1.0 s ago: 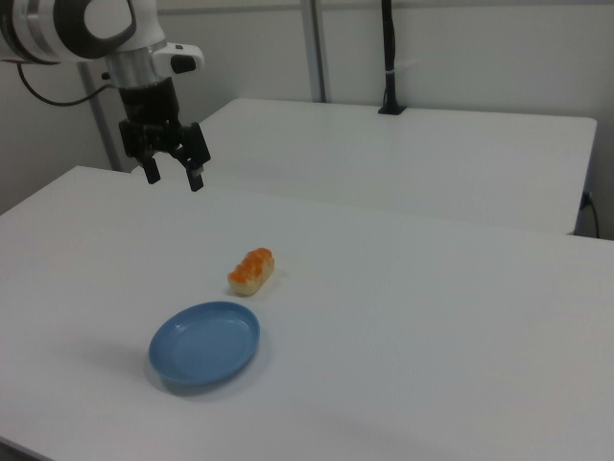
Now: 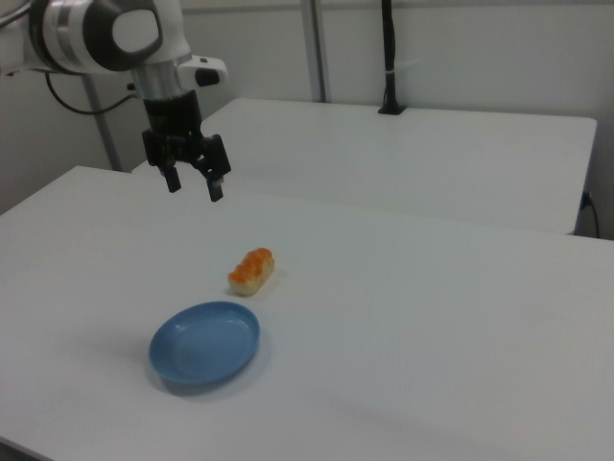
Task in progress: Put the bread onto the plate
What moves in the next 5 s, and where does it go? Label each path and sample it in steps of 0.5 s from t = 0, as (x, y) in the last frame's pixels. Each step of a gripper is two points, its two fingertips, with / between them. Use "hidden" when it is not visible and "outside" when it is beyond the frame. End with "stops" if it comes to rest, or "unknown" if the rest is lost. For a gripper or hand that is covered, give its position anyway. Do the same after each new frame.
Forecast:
orange-topped bread roll: (251, 271) (251, 271) (251, 271) (252, 267) (252, 262) (252, 257) (223, 283) (201, 308) (211, 326) (218, 337) (218, 337)
gripper: (217, 200)/(179, 192) (240, 219)/(203, 211) (257, 249)/(222, 239) (269, 267)/(236, 257) (265, 274)/(235, 265) (262, 262)/(252, 259) (239, 269)/(227, 268) (211, 309)/(198, 307) (217, 329)/(200, 326) (231, 316)/(193, 309) (217, 240)/(178, 237)

